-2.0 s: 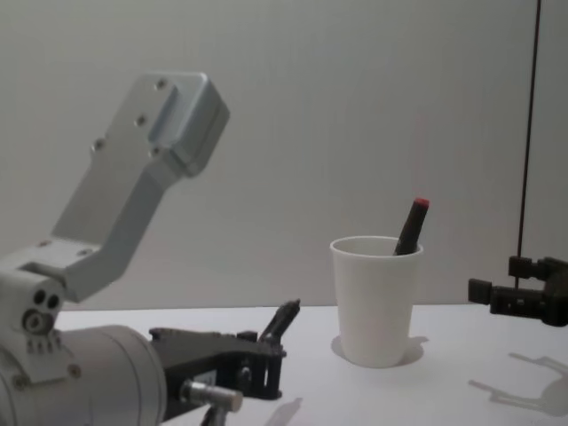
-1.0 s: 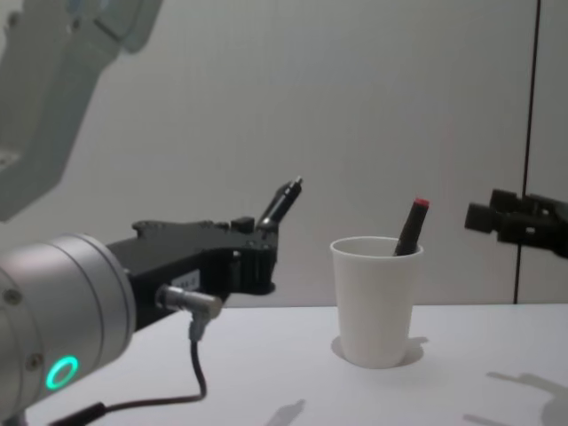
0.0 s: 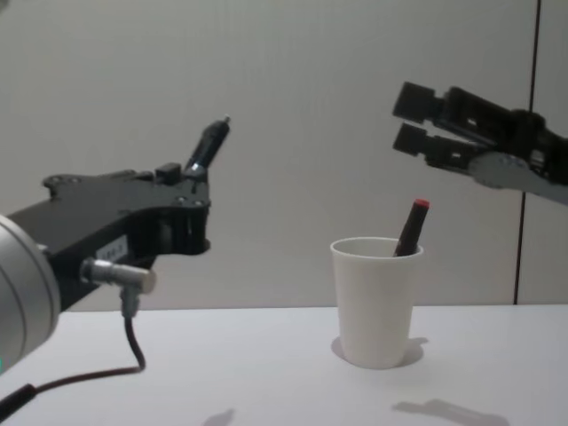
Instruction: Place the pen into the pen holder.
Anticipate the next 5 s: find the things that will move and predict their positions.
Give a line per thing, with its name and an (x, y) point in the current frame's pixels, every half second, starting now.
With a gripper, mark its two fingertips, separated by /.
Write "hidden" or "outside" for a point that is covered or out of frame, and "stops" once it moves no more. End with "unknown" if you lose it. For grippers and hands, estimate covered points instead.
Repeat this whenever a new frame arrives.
black ballpoint pen: (182, 198) (177, 187) (197, 198) (200, 192) (195, 194) (191, 197) (190, 199) stops
left gripper: (171, 174)/(197, 178) (163, 162)/(190, 166) (192, 167)/(219, 170) (194, 162)/(222, 165) (190, 164)/(217, 167) (186, 166)/(214, 170) (185, 168)/(212, 172) stops
right gripper: (411, 102)/(407, 139) (371, 108)/(370, 155) (337, 119)/(337, 169) (296, 121)/(298, 174) (269, 120)/(270, 176) (254, 118)/(253, 175) (240, 115)/(243, 173) (227, 113)/(232, 172) (217, 113)/(226, 172) (220, 118)/(231, 176) (216, 120)/(229, 178)

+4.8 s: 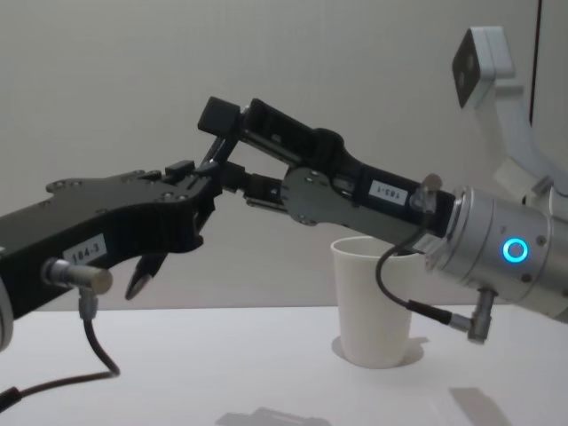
right gripper: (217, 117)/(229, 176) (214, 125)/(228, 181) (210, 134)/(227, 186) (212, 129)/(228, 182) (218, 119)/(230, 174) (221, 116)/(231, 173) stops

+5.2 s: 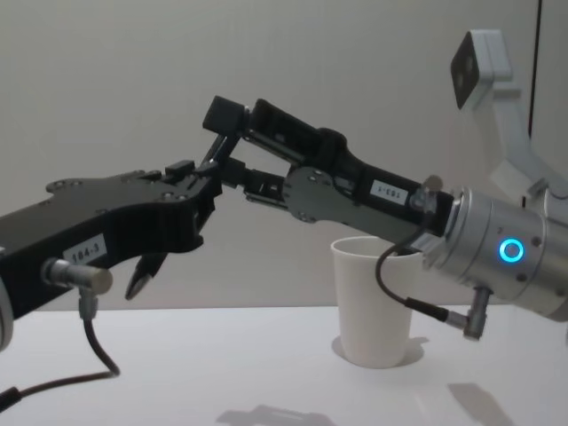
black ballpoint pen: (188, 202) (188, 202) (192, 202) (192, 202) (193, 202) (194, 203) (195, 203) (195, 203) (195, 203) (198, 199) (233, 169)
left gripper: (183, 172)/(210, 176) (183, 172)/(210, 176) (183, 172)/(210, 176) (183, 172)/(210, 176) (183, 172)/(210, 176) (183, 172)/(210, 176) (183, 172)/(210, 176) (181, 172)/(213, 176) (172, 171)/(227, 177) (155, 170)/(248, 179) (146, 170)/(256, 180)
right gripper: (222, 115)/(231, 172) (221, 129)/(226, 162) (225, 143)/(225, 155) (225, 143)/(225, 155) (225, 143)/(225, 155) (225, 143)/(225, 155) (225, 143)/(225, 155) (225, 143)/(225, 155) (225, 143)/(225, 155) (228, 139)/(228, 151) (260, 114)/(258, 124)

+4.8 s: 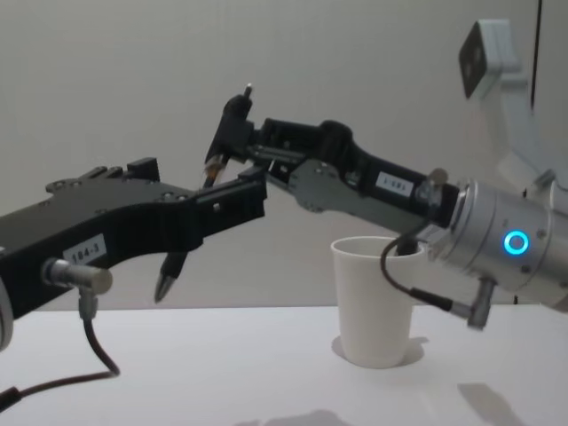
black ballpoint pen: (203, 193) (276, 134) (340, 93) (388, 77) (437, 61) (440, 83) (421, 117) (398, 155) (384, 194) (374, 230) (368, 250)
right gripper: (233, 133)/(232, 145) (302, 84)/(298, 94) (362, 48)/(356, 55) (405, 31)/(404, 35) (448, 13)/(452, 15) (442, 47)/(451, 42) (421, 84)/(430, 78) (398, 123)/(407, 118) (382, 161)/(391, 157) (370, 189)/(383, 183) (366, 173)/(394, 161)

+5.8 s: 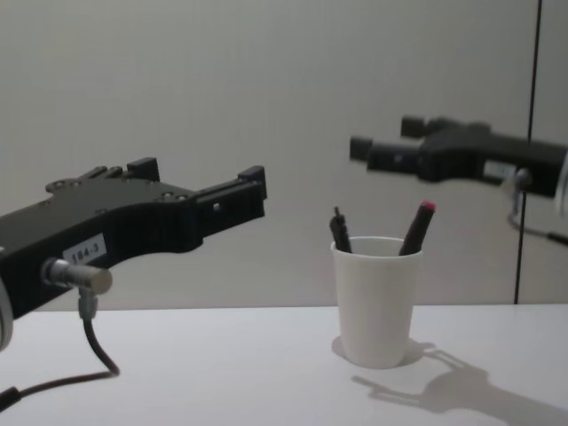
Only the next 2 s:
black ballpoint pen: (360, 283) (366, 284) (372, 285) (378, 286) (378, 286)
left gripper: (146, 170)/(256, 180) (154, 174)/(260, 187) (161, 179)/(264, 194) (169, 184)/(269, 201) (187, 189)/(279, 211)
right gripper: (359, 149)/(412, 127) (387, 141)/(445, 119) (415, 133)/(479, 110) (443, 124)/(512, 102) (466, 181)/(542, 163)

